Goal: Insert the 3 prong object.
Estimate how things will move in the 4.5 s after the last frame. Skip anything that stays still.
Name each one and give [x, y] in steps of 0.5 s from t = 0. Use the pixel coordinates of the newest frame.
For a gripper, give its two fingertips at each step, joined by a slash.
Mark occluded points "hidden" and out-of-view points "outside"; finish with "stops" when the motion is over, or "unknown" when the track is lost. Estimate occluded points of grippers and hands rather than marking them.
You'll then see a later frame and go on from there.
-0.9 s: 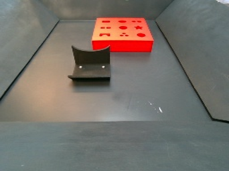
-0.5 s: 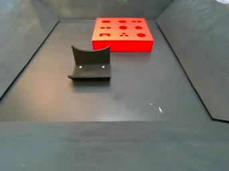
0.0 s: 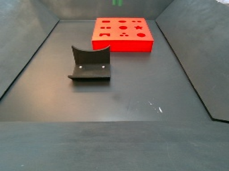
green three-prong peg: [117, 3] [113, 5] [116, 6] [120, 7] [120, 10] [121, 13] [122, 16] [124, 16] [125, 17] [126, 17]
robot gripper: outside outside outside outside outside outside outside [117, 3]/[130, 1] [119, 8]/[132, 4] [120, 10]/[133, 6]

